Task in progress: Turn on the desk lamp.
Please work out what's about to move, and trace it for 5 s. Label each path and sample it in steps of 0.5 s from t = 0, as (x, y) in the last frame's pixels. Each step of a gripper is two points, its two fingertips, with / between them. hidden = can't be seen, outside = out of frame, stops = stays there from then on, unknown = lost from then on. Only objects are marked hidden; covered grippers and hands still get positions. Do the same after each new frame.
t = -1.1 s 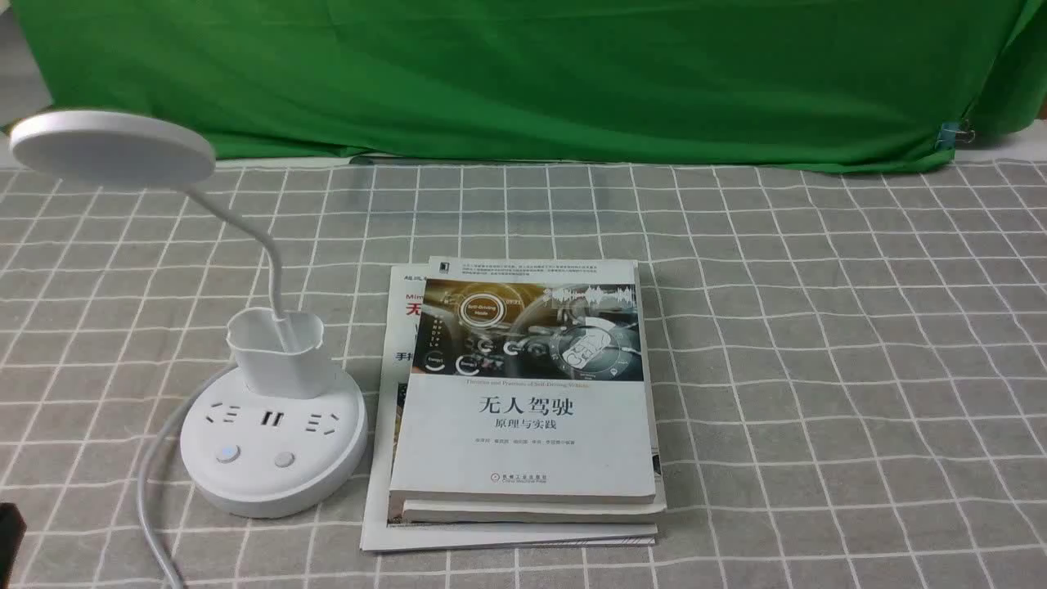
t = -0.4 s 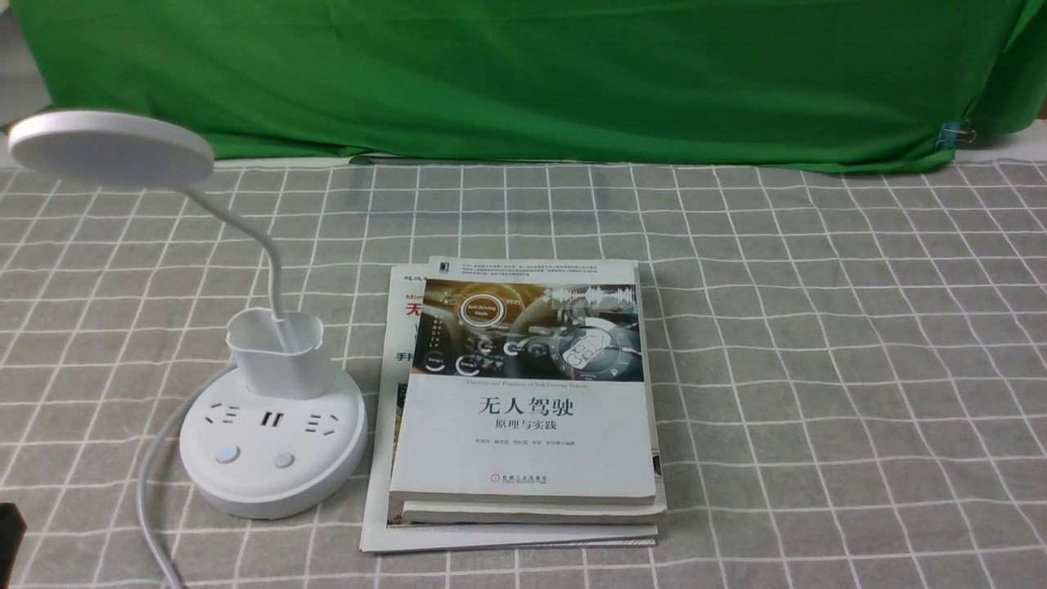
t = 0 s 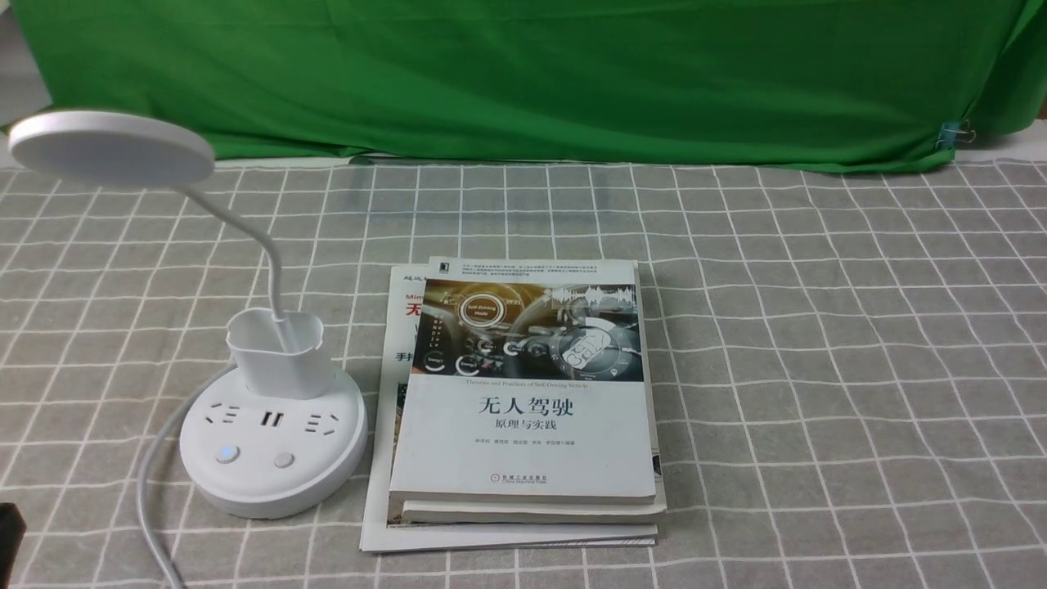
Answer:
black robot gripper: (13, 506)/(23, 524) outside (2, 510)/(5, 520) (92, 474)/(92, 494) (247, 437)/(244, 467) (324, 434)/(319, 462) (344, 434)/(337, 461) (350, 429)/(343, 457) (355, 424)/(348, 452) (326, 436)/(319, 466) (177, 444)/(178, 472)

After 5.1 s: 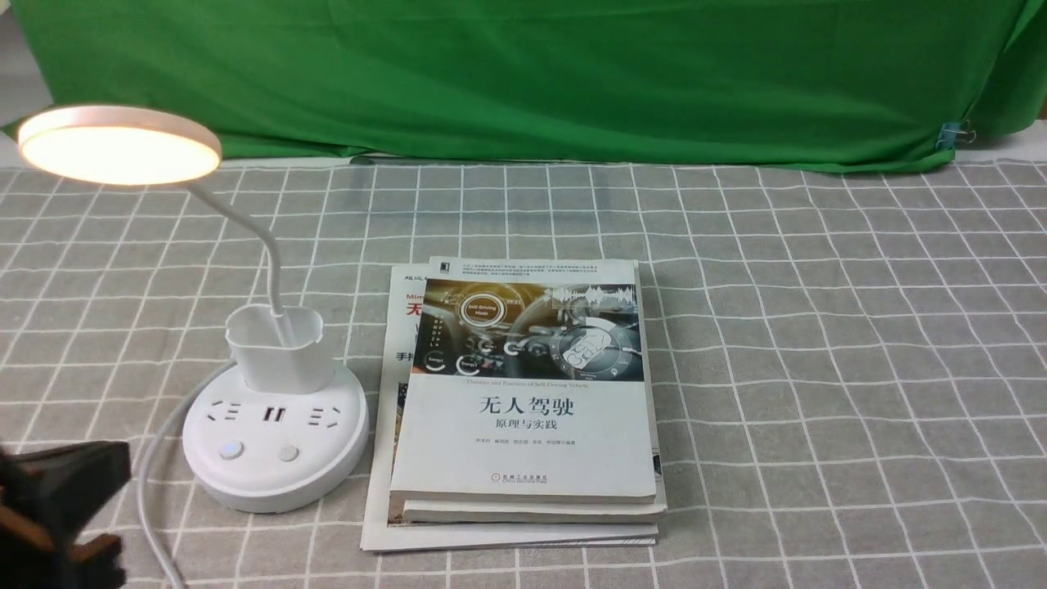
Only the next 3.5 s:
black robot gripper: (126, 445)/(129, 473) (44, 453)/(60, 485) (16, 448)/(38, 481) (10, 491)/(21, 511) (13, 507)/(23, 527) stops

